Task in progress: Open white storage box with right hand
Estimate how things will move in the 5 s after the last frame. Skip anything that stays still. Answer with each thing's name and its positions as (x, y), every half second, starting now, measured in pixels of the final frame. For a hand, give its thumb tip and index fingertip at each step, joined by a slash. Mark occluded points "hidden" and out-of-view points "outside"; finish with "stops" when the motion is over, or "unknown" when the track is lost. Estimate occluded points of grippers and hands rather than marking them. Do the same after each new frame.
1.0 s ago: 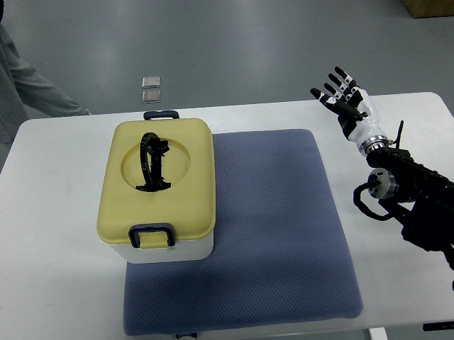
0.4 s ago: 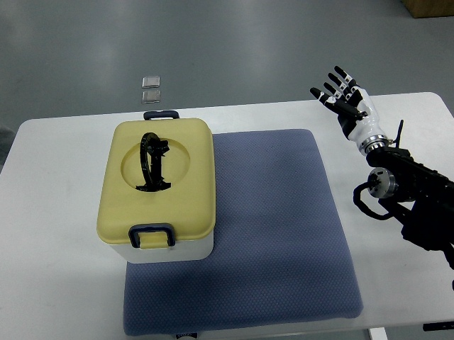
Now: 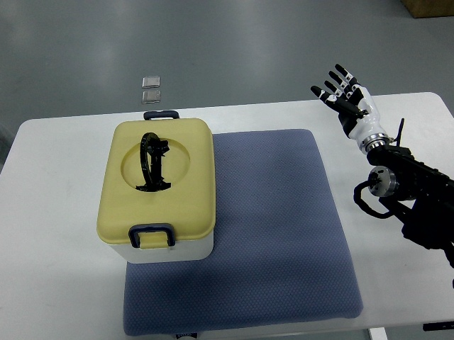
yellow box lid: (158, 179) (158, 179) (158, 179) (158, 179) (158, 179) (158, 179) (158, 179) (158, 179) (161, 177) (174, 152) (198, 120)
white and black robot hand: (327, 101)/(313, 89) (326, 101)/(312, 88) (313, 89)/(300, 72) (241, 66)/(233, 23) (198, 79)/(182, 36) (182, 126)/(145, 104) (167, 167)/(115, 165) (161, 168)/(126, 171) (162, 158)/(143, 168) (176, 130)/(158, 138) (203, 93)/(185, 99)

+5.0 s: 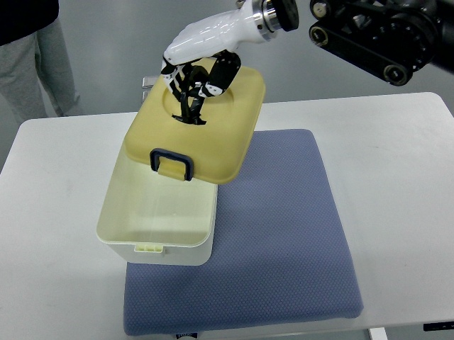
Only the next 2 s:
yellow box lid: (196, 120) (277, 113) (289, 157) (279, 184) (277, 188)
white and black robot hand: (201, 93)/(182, 100) (286, 89)/(269, 92) (298, 136)/(282, 138) (288, 165)/(264, 161) (285, 174)/(245, 154)

